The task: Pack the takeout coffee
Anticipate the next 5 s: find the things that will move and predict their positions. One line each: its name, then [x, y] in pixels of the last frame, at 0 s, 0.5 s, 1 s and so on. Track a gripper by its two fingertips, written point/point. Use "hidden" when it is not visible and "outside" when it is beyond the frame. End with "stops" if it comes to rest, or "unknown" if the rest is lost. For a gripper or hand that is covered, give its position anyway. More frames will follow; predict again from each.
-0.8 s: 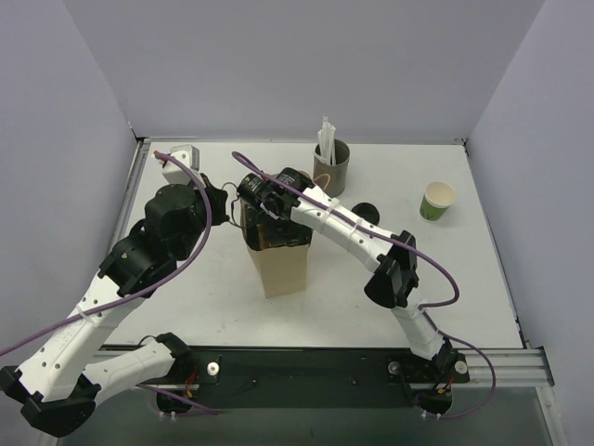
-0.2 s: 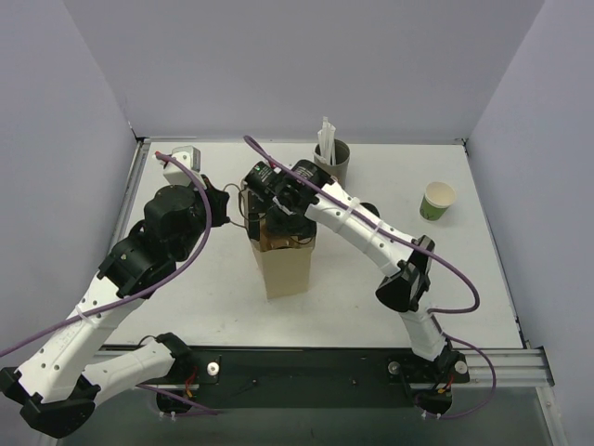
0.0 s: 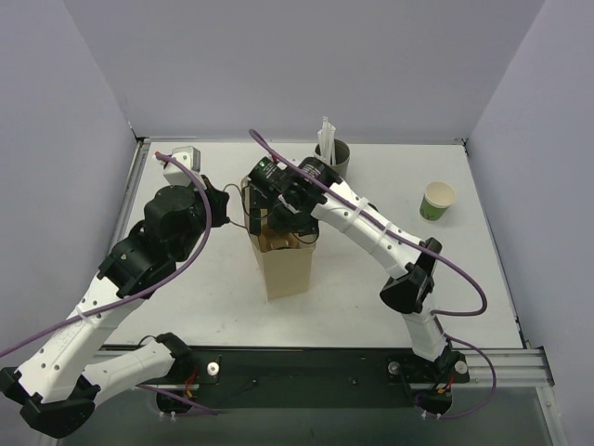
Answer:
robot's right gripper: [259, 234]/[299, 234] [262, 226]/[303, 227] [263, 219]/[305, 221] [288, 187]/[331, 195] [373, 172]/[399, 182] [329, 170]/[342, 168] [323, 159]/[334, 157] [322, 161]/[331, 159] [323, 151]/[330, 149] [325, 150]/[327, 150] [334, 131]/[336, 130]

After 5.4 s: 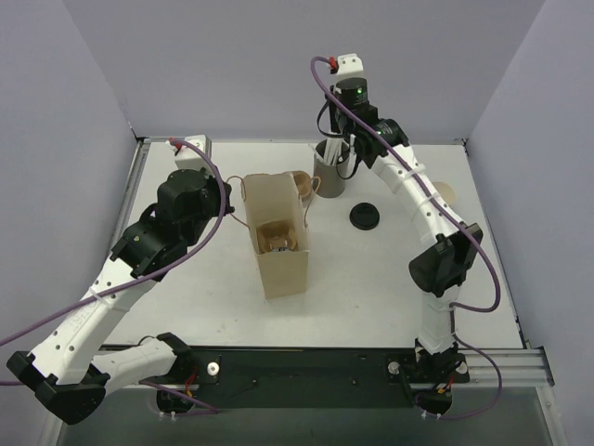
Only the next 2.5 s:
white wrapped straw: [332, 136] [328, 117] [281, 177] [282, 233] [286, 245] [286, 245]
robot's left gripper: [228, 185]/[228, 185] [228, 186]/[228, 186] [228, 187]/[228, 187] [208, 190]/[236, 188] [177, 205]/[212, 199] [170, 237]/[205, 231]
robot's right gripper: [338, 113]/[341, 112] [355, 84]/[358, 84] [274, 168]/[277, 167] [255, 195]/[285, 183] [289, 175]/[332, 169] [365, 214]/[406, 219]

